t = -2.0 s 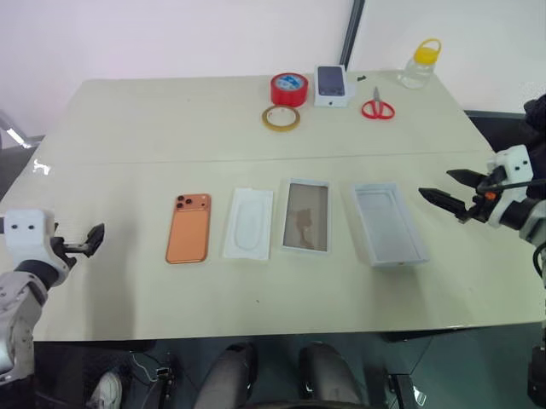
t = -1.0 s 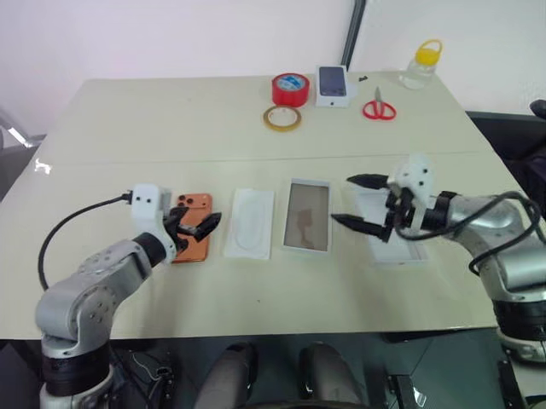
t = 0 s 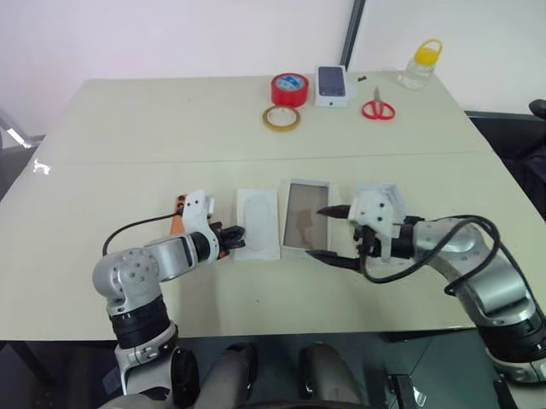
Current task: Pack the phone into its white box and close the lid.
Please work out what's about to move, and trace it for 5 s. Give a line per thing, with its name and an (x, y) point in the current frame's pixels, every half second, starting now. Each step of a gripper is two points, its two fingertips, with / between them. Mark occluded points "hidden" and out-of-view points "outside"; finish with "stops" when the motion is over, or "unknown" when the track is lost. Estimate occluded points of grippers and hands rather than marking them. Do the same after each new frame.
white paper insert: (258, 224) (226, 197) (216, 181) (229, 189) (245, 204) (253, 216) stops
white box base with brown interior: (307, 216) (307, 216) (259, 221) (255, 221) (255, 220) (255, 220) (255, 220) (252, 220) stops
left gripper: (245, 229)/(245, 243) (213, 204)/(214, 215) (202, 187)/(201, 199) (215, 196)/(215, 207) (231, 210)/(231, 221) (245, 217)/(238, 231) (253, 196)/(238, 203) (191, 198)/(160, 192) (190, 217)/(160, 205) (192, 233)/(165, 217) (176, 225)/(147, 222)
right gripper: (305, 251)/(316, 212) (293, 262)/(296, 246) (247, 257)/(249, 251) (263, 249)/(268, 233) (288, 235)/(297, 208) (299, 230)/(307, 198) (285, 204)/(292, 187) (252, 201)/(253, 197) (241, 209)/(242, 204) (237, 215)/(238, 211) (223, 225)/(224, 220)

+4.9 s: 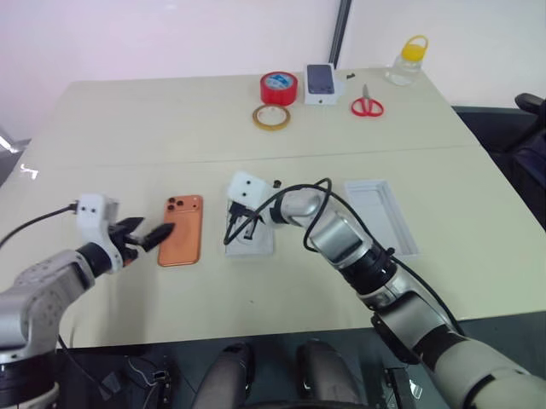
orange phone: (181, 230) (181, 230) (189, 228) (198, 225) (196, 226) (199, 225) (211, 220) (240, 216) (259, 212) stops
white paper insert: (250, 218) (250, 218) (254, 218) (258, 217) (257, 217) (257, 217) (258, 217) (262, 216) stops
white box base with brown interior: (250, 220) (250, 220) (254, 219) (258, 219) (257, 219) (257, 219) (258, 219) (263, 218) stops
left gripper: (175, 224)/(144, 218) (179, 229)/(158, 235) (193, 232)/(174, 240) (207, 236)/(193, 244) (207, 228)/(196, 237) (212, 228)/(206, 235) (217, 227)/(212, 233) (246, 222)/(240, 229) (265, 218)/(258, 225) (266, 218)/(254, 224) (268, 218)/(250, 224)
right gripper: (229, 222)/(229, 217) (202, 237)/(203, 233) (205, 241)/(205, 237) (211, 243)/(212, 239) (211, 244)/(212, 239) (222, 232)/(222, 228) (244, 229)/(245, 224) (272, 212)/(273, 209) (289, 203)/(291, 201) (291, 205)/(292, 202) (292, 207)/(294, 204)

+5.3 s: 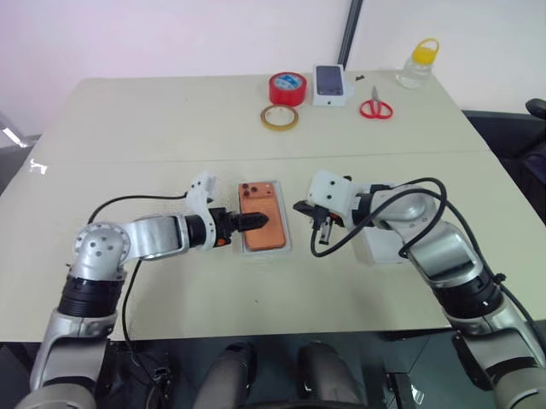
orange phone: (262, 216) (264, 216) (266, 216) (282, 221) (313, 233) (327, 240) stops
white box base with brown interior: (264, 219) (265, 219) (267, 218) (283, 223) (314, 235) (328, 241) stops
white box lid with orange phone picture: (388, 223) (388, 223) (388, 223) (388, 223) (388, 223) (388, 223) (388, 223) (389, 223) (390, 223) (381, 187) (284, 206)
left gripper: (269, 218)/(247, 223) (257, 219)/(242, 222) (249, 217)/(242, 221) (259, 220)/(257, 223) (289, 230)/(288, 233) (302, 239)/(300, 242) (298, 242)/(297, 245) (289, 242)/(287, 245) (280, 242)/(278, 245) (266, 236)/(264, 239) (234, 205)/(232, 207)
right gripper: (293, 208)/(294, 205) (290, 213)/(292, 210) (287, 219)/(289, 216) (301, 228)/(302, 225) (333, 239)/(334, 236) (346, 243)/(347, 239) (348, 240)/(350, 238) (351, 234)/(354, 234) (354, 228)/(358, 231) (356, 193)/(358, 196) (274, 209)/(277, 211)

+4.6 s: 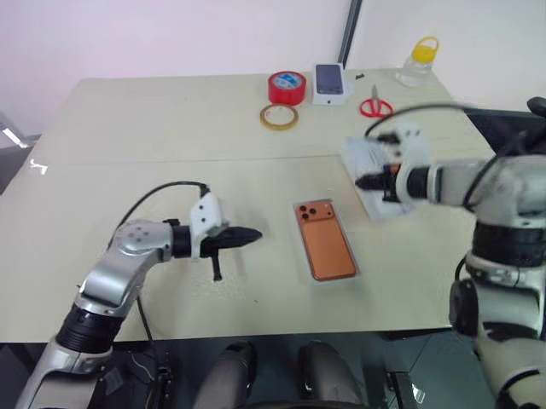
white box lid with orange phone picture: (377, 176) (261, 214) (273, 228) (310, 231) (311, 231) (317, 232) (325, 237) (330, 238) stops
left gripper: (262, 233)/(260, 236) (227, 198)/(225, 200) (261, 215)/(259, 217) (299, 226)/(297, 228) (290, 226)/(288, 229) (288, 227)/(286, 229) (294, 233)/(292, 236) (299, 236)/(298, 238) (301, 237)/(299, 239) (296, 224)/(294, 227) (296, 211)/(294, 214)
right gripper: (355, 181)/(357, 185) (254, 216)/(257, 217) (264, 203)/(267, 207) (330, 198)/(336, 198) (336, 212)/(339, 210) (341, 224)/(342, 221) (348, 230)/(349, 226) (353, 231)/(354, 227) (354, 231)/(354, 228) (356, 228)/(357, 225) (352, 244)/(354, 241)

